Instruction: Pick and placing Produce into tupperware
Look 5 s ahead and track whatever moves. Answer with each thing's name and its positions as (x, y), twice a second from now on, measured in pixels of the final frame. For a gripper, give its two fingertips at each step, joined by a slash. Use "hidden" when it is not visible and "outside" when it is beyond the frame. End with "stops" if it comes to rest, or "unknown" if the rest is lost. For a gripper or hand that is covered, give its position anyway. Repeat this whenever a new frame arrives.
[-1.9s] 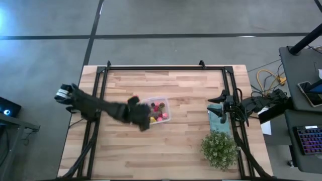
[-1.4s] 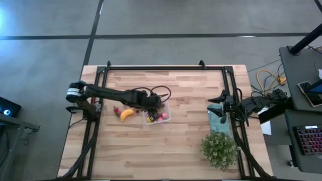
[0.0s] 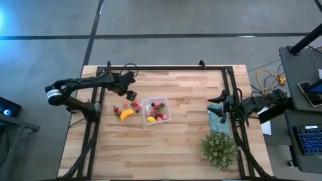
red strawberry: hidden (134, 97) (134, 97) hidden hidden hidden hidden hidden hidden hidden (154, 112)
robot's left gripper: (124, 92)/(131, 96) (130, 96)/(137, 98) (130, 98)/(137, 98) (132, 97)/(136, 97) (132, 97)/(136, 98) (132, 97)/(135, 98) (133, 95)/(136, 96) (147, 86)/(148, 89) (149, 108)/(150, 109) (150, 105)/(153, 108) (135, 93)/(136, 101)

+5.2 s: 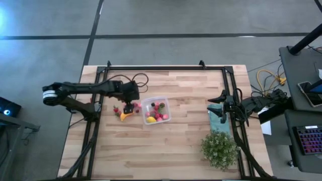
pink raspberry: (139, 106) (139, 106) (139, 106) (139, 107) (138, 107) (138, 106) hidden (150, 102) (148, 106) stops
robot's left gripper: (135, 97)/(135, 105) (137, 99)/(137, 107) (139, 99)/(139, 107) (141, 102)/(141, 109) (141, 102)/(141, 108) (141, 103)/(141, 106) (140, 97)/(140, 99) (149, 98)/(149, 102) (147, 105)/(148, 112) (132, 102)/(136, 107) (130, 104)/(132, 110)

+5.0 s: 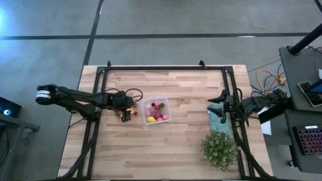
red strawberry: (134, 105) (134, 105) (134, 105) (134, 105) (134, 105) (134, 105) hidden (142, 100) (151, 108) stops
robot's left gripper: (130, 104)/(132, 110) (132, 101)/(133, 108) (133, 100)/(134, 107) (134, 100)/(135, 106) (135, 101)/(135, 107) (136, 102)/(137, 105) (136, 96)/(136, 99) (144, 98)/(144, 100) (153, 108)/(153, 110) (147, 107)/(147, 112) (136, 106)/(136, 113)

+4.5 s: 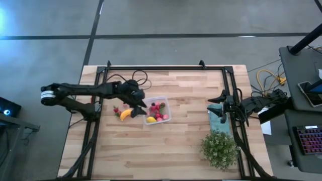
dark red cherry: hidden hidden (136, 113) (136, 113) (136, 113) (136, 113) (135, 113) (135, 113) hidden (151, 112) (151, 112)
robot's left gripper: (147, 107)/(147, 112) (136, 106)/(136, 113) (137, 109)/(137, 115) (138, 109)/(137, 116) (137, 111)/(137, 115) (137, 110)/(137, 114) (137, 110)/(137, 113) (136, 107)/(136, 109) (147, 105)/(146, 108) (153, 106)/(152, 112) (124, 106)/(127, 111)

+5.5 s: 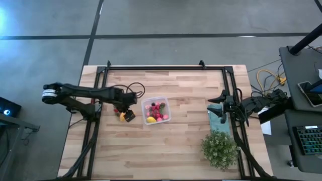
clear plastic container: (156, 111) (156, 111) (156, 111) (156, 111) (156, 111) (156, 111) (157, 110) (164, 109) stops
red strawberry: (155, 112) (155, 112) (155, 112) (155, 112) (155, 112) (155, 112) (157, 111) (164, 111) hidden hidden (164, 111)
pink raspberry: (147, 107) (147, 107) (147, 107) (147, 107) (147, 107) (147, 107) (149, 106) (157, 102) hidden hidden (157, 102)
red strawberry: (152, 109) (152, 109) (152, 109) (152, 109) (152, 109) (152, 109) (154, 108) (162, 106) hidden hidden (162, 106)
dark red cherry: (151, 112) (151, 112) (151, 112) (151, 112) (151, 112) (151, 112) (153, 112) (160, 110) hidden hidden (159, 110)
orange fruit wedge: (126, 114) (126, 114) (126, 114) (126, 114) (126, 114) (126, 114) (132, 110) (148, 104) (164, 109) (169, 109) (169, 109)
robot's left gripper: (128, 110)/(131, 115) (126, 112)/(129, 116) (123, 110)/(126, 116) (126, 110)/(128, 115) (126, 111)/(129, 116) (128, 110)/(130, 115) (133, 107)/(134, 110) (148, 97)/(149, 102) (168, 105)/(168, 110) (166, 99)/(168, 108) (132, 93)/(137, 102)

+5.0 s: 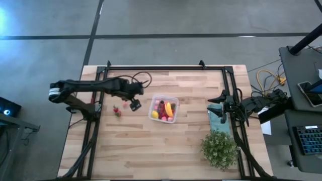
pink raspberry: (125, 105) hidden hidden hidden (154, 98) (159, 105) (164, 112) stops
robot's left gripper: (132, 93)/(137, 102) (117, 104)/(124, 110) (122, 103)/(128, 108) (125, 104)/(128, 107) (141, 98)/(142, 99) (161, 100)/(161, 103) (136, 95)/(140, 103) (113, 101)/(118, 108) (114, 106)/(121, 110) (114, 107)/(122, 109) (112, 108)/(120, 110)

